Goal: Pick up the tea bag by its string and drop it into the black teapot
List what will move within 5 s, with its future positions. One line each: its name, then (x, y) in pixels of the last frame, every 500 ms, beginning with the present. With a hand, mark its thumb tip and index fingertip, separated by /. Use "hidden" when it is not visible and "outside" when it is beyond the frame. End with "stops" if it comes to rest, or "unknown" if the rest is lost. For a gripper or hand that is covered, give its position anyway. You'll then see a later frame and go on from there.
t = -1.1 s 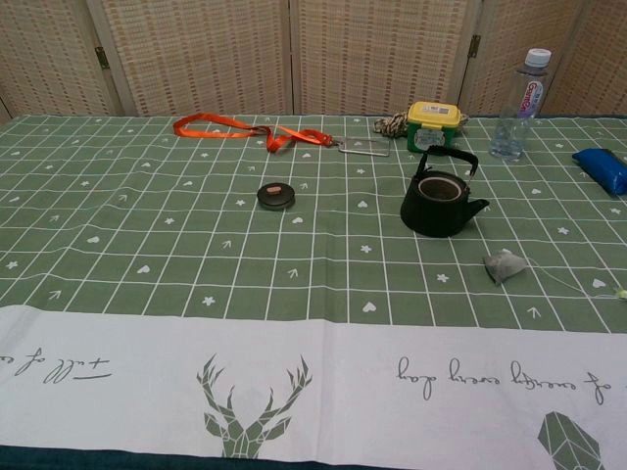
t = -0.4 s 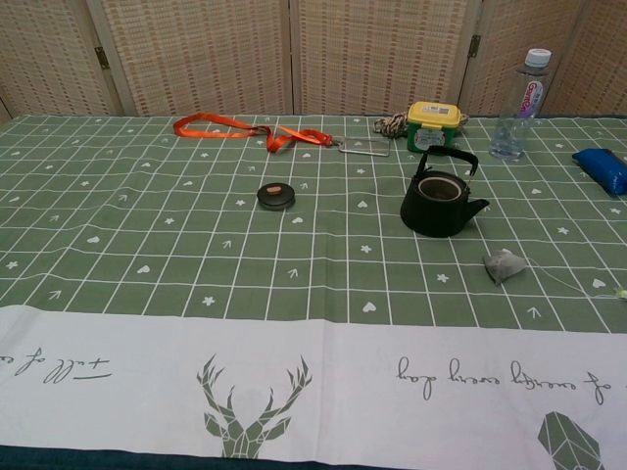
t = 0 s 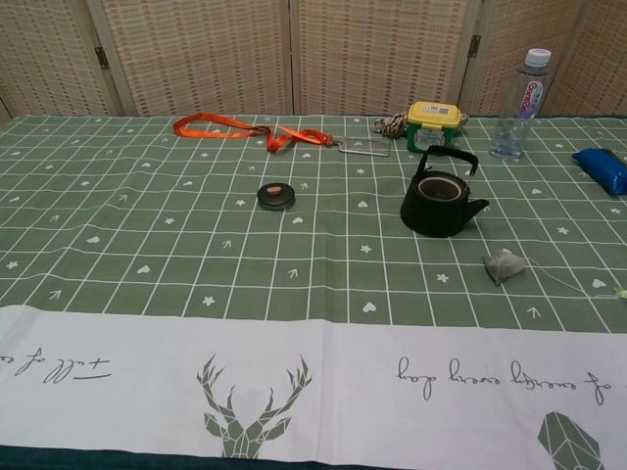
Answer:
tea bag with string: (506, 266) (506, 266) (506, 266) (506, 266) (506, 266) (506, 266) (506, 266) (506, 266) (506, 266) (505, 224) (481, 168)
right robot hand: outside outside outside outside (625, 303)/(625, 289) (625, 300)/(622, 292) (621, 298)/(621, 291) (621, 287)/(621, 282) (604, 228)/(603, 222) (557, 120)/(556, 112) (513, 51)/(511, 42)

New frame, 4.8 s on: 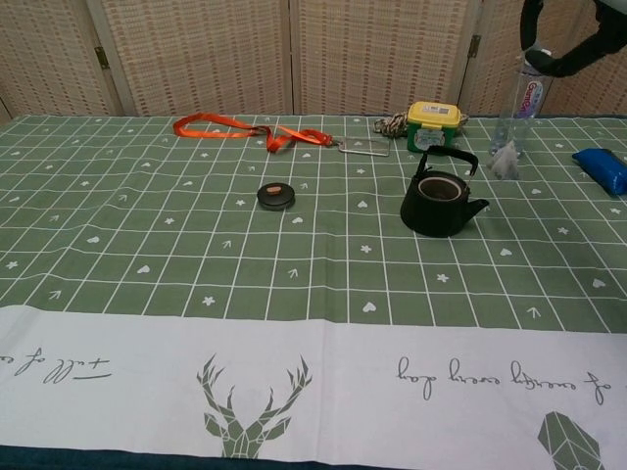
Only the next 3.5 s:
tea bag with string: (505, 162) (445, 177) (437, 179) (436, 181) (440, 184) (439, 188) (439, 188) hidden
right robot hand: (528, 56)/(527, 47) (490, 43)/(488, 35) (475, 56)/(473, 48) (470, 66)/(469, 59) (469, 85)/(468, 77) (454, 128)/(450, 121) (418, 206)/(412, 200) (407, 227)/(402, 221)

